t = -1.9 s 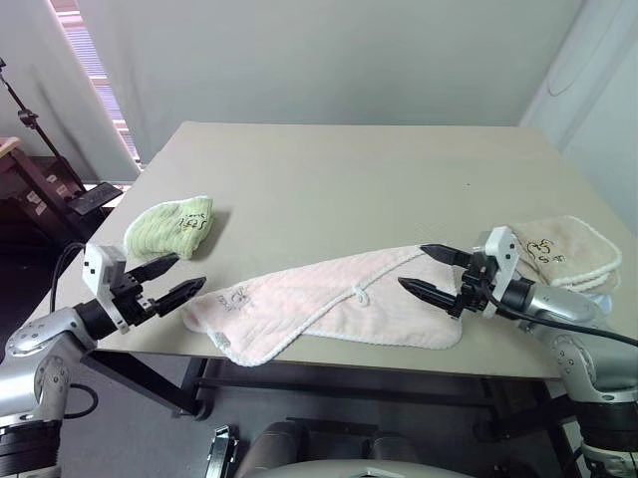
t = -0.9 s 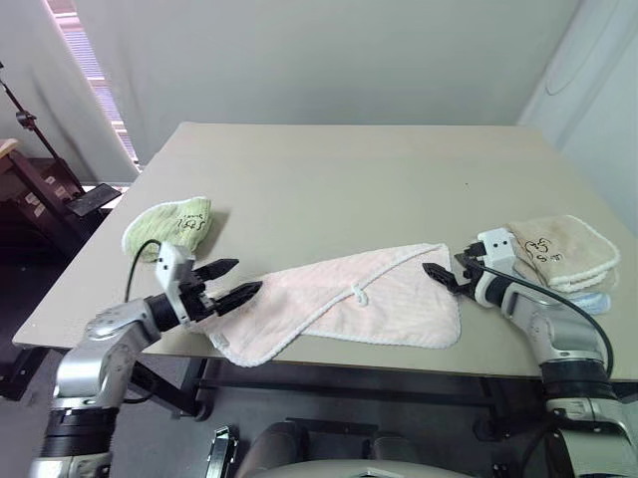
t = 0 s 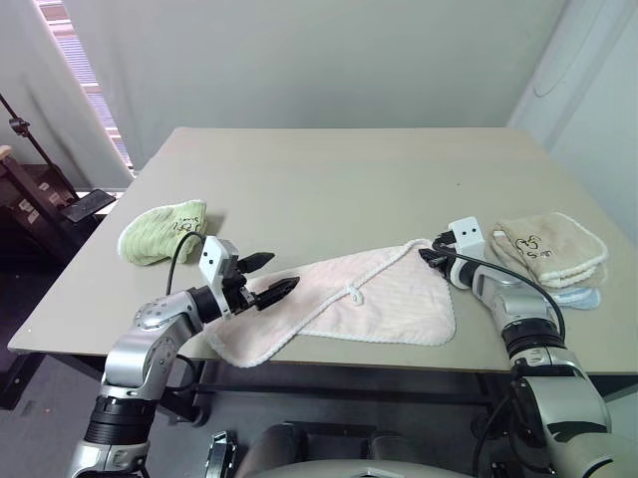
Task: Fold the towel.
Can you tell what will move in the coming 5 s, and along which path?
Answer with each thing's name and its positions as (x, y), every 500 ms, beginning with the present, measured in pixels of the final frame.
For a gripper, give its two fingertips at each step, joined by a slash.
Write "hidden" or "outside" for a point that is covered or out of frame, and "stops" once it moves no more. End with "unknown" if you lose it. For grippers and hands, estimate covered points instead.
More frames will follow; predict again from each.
pink towel: (331, 301) (333, 297) (351, 289) (372, 239) (374, 228) (374, 225) (376, 217) (370, 189) (365, 161) (351, 186) (336, 267)
left gripper: (275, 255)/(300, 278) (264, 234)/(286, 256) (252, 256)/(273, 281) (274, 289)/(291, 325) (308, 296)/(322, 336) (323, 305)/(334, 337) (320, 296)/(322, 302) (287, 217)/(289, 222) (255, 138)/(257, 142) (225, 165)/(227, 169) (201, 260)/(202, 264)
right gripper: (424, 249)/(419, 251) (434, 235)/(431, 238) (457, 217)/(454, 220) (467, 134)/(464, 138) (455, 116)/(452, 119) (458, 111)/(456, 115) (464, 110)/(462, 114) (476, 108)/(474, 112) (489, 106)/(487, 109) (482, 163)/(479, 167) (472, 264)/(466, 268)

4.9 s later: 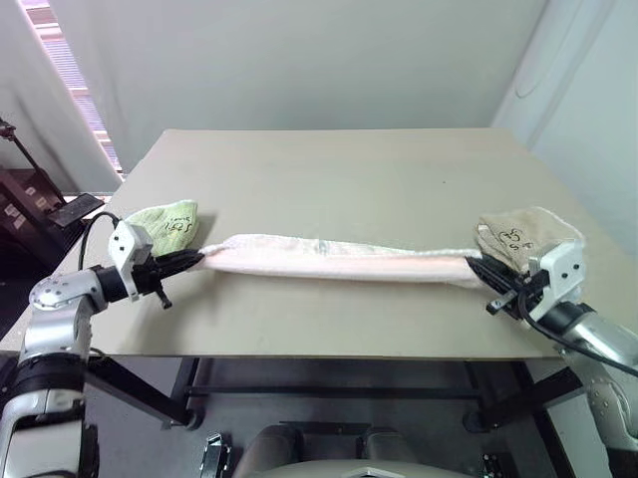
pink towel: (337, 261) (332, 290) (329, 302) (330, 295) (332, 294) (332, 294) (329, 293) (327, 293) (328, 292) (369, 300) (383, 301)
left gripper: (202, 252)/(204, 256) (193, 292)/(195, 296) (195, 293)/(197, 297) (211, 260)/(214, 264) (207, 249)/(223, 261) (219, 254)/(239, 278) (252, 271)/(269, 302) (267, 275)/(283, 306) stops
right gripper: (472, 255)/(466, 258) (475, 302)/(469, 306) (467, 309)/(462, 313) (453, 274)/(447, 277) (459, 261)/(438, 268) (467, 272)/(452, 273) (472, 323)/(464, 307) (464, 335)/(452, 308) (454, 316)/(446, 301) (504, 324)/(500, 319) (495, 306)/(491, 304)

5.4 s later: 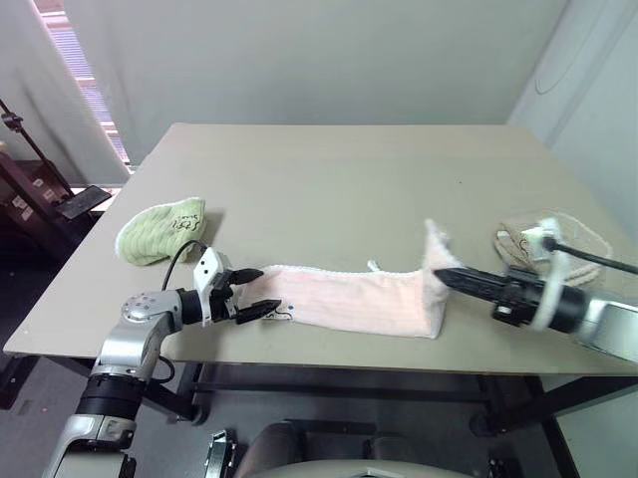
pink towel: (364, 296) (350, 300) (344, 302) (343, 302) (347, 303) (350, 303) (345, 302) (342, 302) (342, 302) (345, 301) (353, 298)
left gripper: (264, 273)/(282, 301) (264, 271)/(283, 300) (261, 270)/(281, 298) (301, 252)/(314, 270) (354, 271)/(359, 279) (366, 296)/(371, 300) (299, 265)/(311, 269) (259, 266)/(267, 272) (262, 293)/(253, 310) (268, 286)/(258, 311) (279, 273)/(274, 288)
right gripper: (438, 270)/(434, 272) (381, 302)/(377, 304) (373, 300)/(365, 312) (388, 274)/(380, 287) (394, 280)/(389, 286) (388, 293)/(384, 298) (380, 271)/(369, 286) (369, 259)/(354, 276) (368, 262)/(353, 274) (387, 265)/(370, 277) (406, 269)/(389, 282)

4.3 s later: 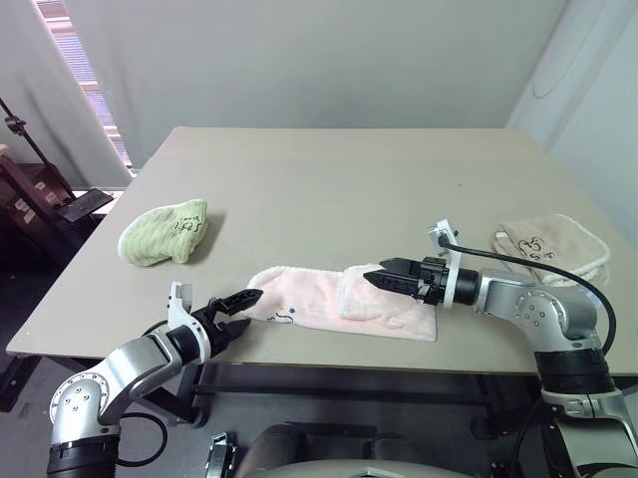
pink towel: (342, 302) (350, 299) (358, 296) (373, 296) (392, 298) stops
left gripper: (263, 291)/(251, 320) (275, 278)/(267, 297) (286, 265)/(283, 274) (322, 271)/(322, 275) (411, 296)/(411, 300) (415, 321)/(425, 338) (419, 284)/(425, 322) (357, 237)/(358, 241) (344, 237)/(352, 242) (332, 236)/(346, 244) (329, 250)/(334, 254)
right gripper: (379, 263)/(363, 275) (398, 267)/(381, 280) (418, 271)/(400, 286) (444, 279)/(423, 293) (486, 287)/(456, 294) (498, 292)/(465, 297) (491, 260)/(461, 267) (435, 244)/(430, 248) (431, 246)/(421, 255) (428, 248)/(413, 261) (424, 257)/(406, 271)

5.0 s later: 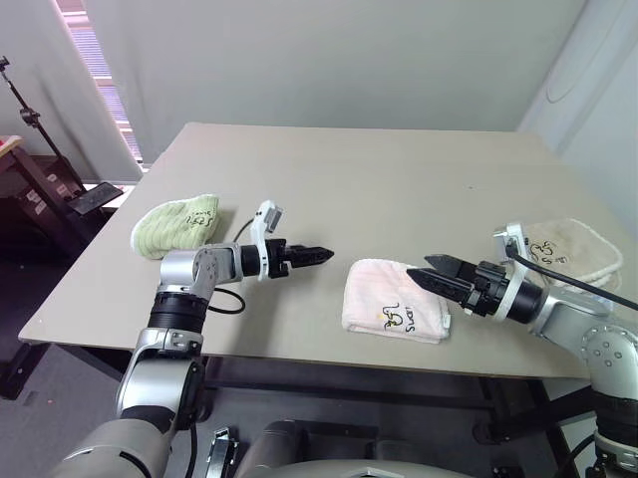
pink towel: (395, 301) (403, 301) (412, 301) (421, 300) (407, 273) (294, 154) (222, 174) (179, 190) (174, 197) (170, 205) (168, 208)
left gripper: (329, 250)/(334, 254) (356, 266)/(358, 270) (384, 283)/(383, 286) (405, 296)/(403, 299) (389, 263)/(387, 266) (287, 148)/(286, 152) (220, 168)/(221, 173) (178, 184)/(179, 190) (168, 195)/(168, 203) (157, 207)/(157, 217) (161, 225)/(161, 234)
right gripper: (424, 257)/(406, 271) (434, 262)/(420, 271) (445, 266)/(435, 271) (456, 269)/(449, 270) (458, 271)/(452, 272) (441, 274)/(436, 275) (433, 268)/(416, 275) (428, 266)/(405, 278) (430, 266)/(408, 281) stops

